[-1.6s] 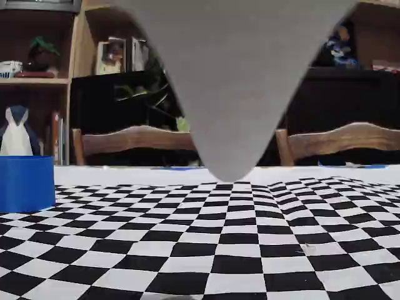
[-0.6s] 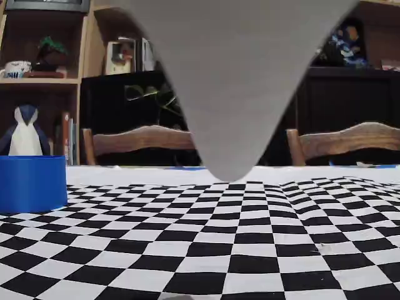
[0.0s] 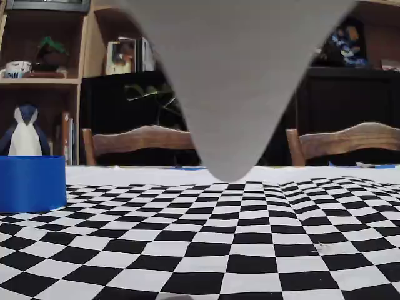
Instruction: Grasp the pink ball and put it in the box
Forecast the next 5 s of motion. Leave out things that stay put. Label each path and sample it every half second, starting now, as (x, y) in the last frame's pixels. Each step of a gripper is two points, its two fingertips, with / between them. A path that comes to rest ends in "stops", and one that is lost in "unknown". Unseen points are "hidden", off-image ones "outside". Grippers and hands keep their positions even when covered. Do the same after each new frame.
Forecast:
robot gripper: (227, 175)/(230, 179) (227, 162)/(229, 165) (226, 148)/(228, 152) outside outside outside outside outside outside outside outside

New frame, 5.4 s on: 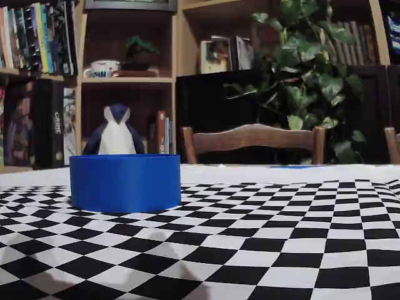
pink faceted ball: hidden hidden hidden hidden hidden (79, 210) (116, 210) (152, 209) (168, 209) (171, 209) (167, 209)
robot gripper: outside outside outside outside outside outside outside (88, 12)/(245, 5) (88, 31)/(245, 25) (89, 64)/(246, 59) (93, 77)/(245, 73)

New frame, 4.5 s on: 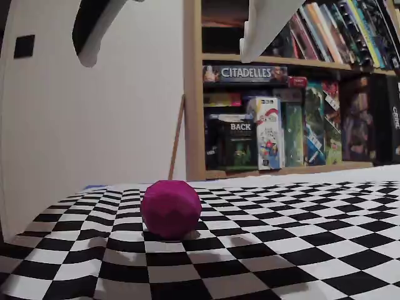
pink faceted ball: (171, 209) (167, 209) (164, 209) (162, 209) (162, 209) (164, 209) (169, 208) (174, 208) (178, 208) (180, 208) (183, 208)
robot gripper: (89, 64)/(246, 59) (93, 77)/(245, 73) (98, 89)/(244, 86) (97, 120)/(244, 118) (96, 148)/(245, 148) (100, 157)/(245, 157) (102, 175)/(245, 176) (104, 193)/(246, 195) (107, 202)/(245, 203) (111, 197)/(242, 197) (112, 200)/(242, 201)

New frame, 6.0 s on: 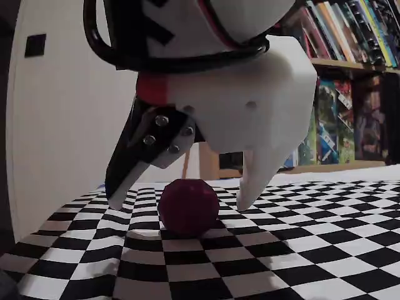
pink faceted ball: (189, 208) (191, 208) (193, 208) (198, 203) (204, 198) (209, 194) (209, 193) (208, 169) (208, 134) (208, 101) (208, 74)
robot gripper: (116, 206)/(242, 208) (116, 208)/(242, 209) (116, 211)/(242, 211) (137, 209)/(242, 208) (158, 208)/(242, 205) (175, 206)/(242, 202) (175, 206)/(241, 201) (175, 181)/(241, 176) (175, 145)/(240, 140) (175, 112)/(239, 107) (176, 85)/(238, 80)

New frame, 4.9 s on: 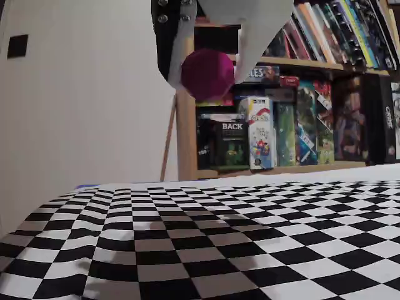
pink faceted ball: (208, 75) (209, 71) (209, 63) (208, 64) (208, 69) (208, 74) (208, 79) (208, 84) (208, 90) (208, 95) (208, 102)
robot gripper: (176, 86)/(238, 81) (177, 82)/(239, 77) (178, 75)/(239, 70) (178, 75)/(237, 70) (178, 79)/(236, 75) (178, 84)/(236, 80) (179, 89)/(236, 85) (179, 94)/(235, 90) (180, 100)/(235, 95) (180, 105)/(235, 101) (181, 112)/(235, 108)

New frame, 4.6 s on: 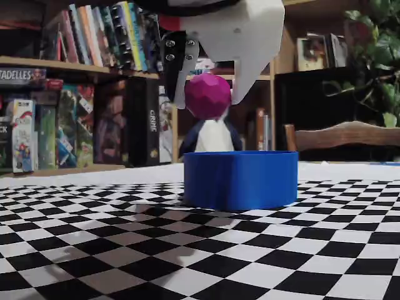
pink faceted ball: (208, 96) (208, 104) (209, 109) (208, 112) (208, 117) (208, 121) (209, 125) (209, 129) hidden hidden hidden
robot gripper: (180, 106)/(235, 102) (181, 114)/(235, 110) (182, 119)/(234, 115) (183, 122)/(233, 119) (184, 126)/(233, 123) (184, 130)/(233, 127) (184, 134)/(233, 130) (183, 137)/(232, 133) (176, 136)/(232, 133) (169, 136)/(232, 132) (164, 136)/(232, 132)

